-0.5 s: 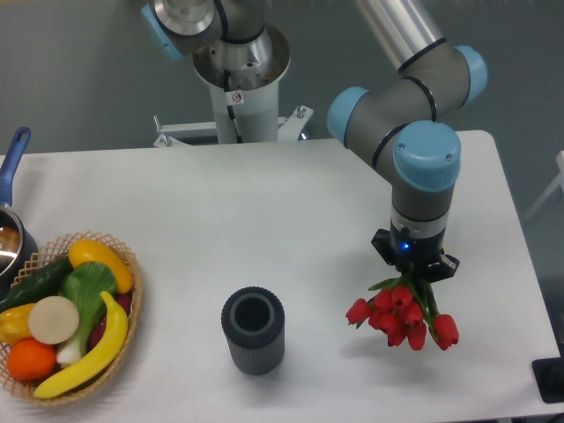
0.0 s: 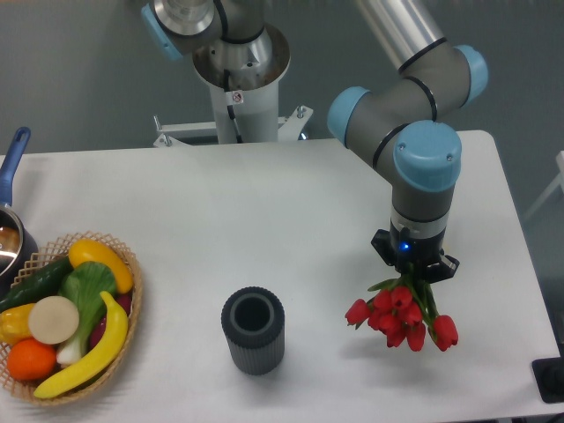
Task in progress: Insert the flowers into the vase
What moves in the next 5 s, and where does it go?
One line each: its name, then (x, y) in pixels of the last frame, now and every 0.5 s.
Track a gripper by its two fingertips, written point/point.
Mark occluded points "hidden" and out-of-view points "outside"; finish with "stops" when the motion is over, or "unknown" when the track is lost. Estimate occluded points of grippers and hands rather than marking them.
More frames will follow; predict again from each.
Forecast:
red tulip bouquet: (405, 308) (388, 333) (370, 358) (352, 382) (337, 335) (326, 309) (303, 299) (283, 300) (268, 303) (254, 307) (244, 313)
gripper: (410, 281)/(410, 281) (400, 316)/(400, 316) (394, 352)/(394, 352) (351, 366)/(351, 366) (317, 320)/(317, 320) (315, 302)/(315, 302) (288, 291)/(288, 291) (276, 299)/(276, 299) (267, 302)/(265, 301) (257, 305)/(252, 300) (253, 320)/(240, 304)

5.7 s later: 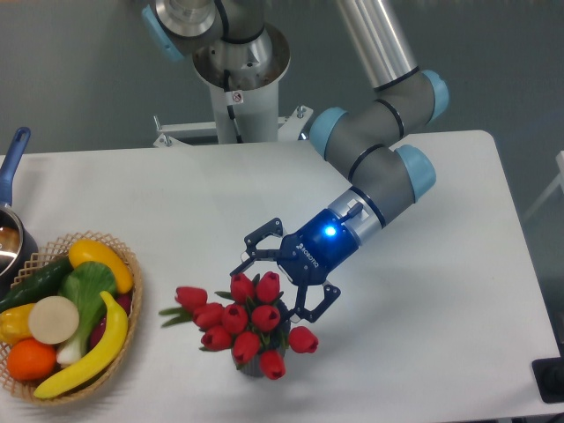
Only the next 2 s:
gripper: (272, 326)/(235, 278) (286, 317)/(246, 270) (301, 309)/(258, 264) (368, 293)/(318, 259) (449, 268)/(394, 246)

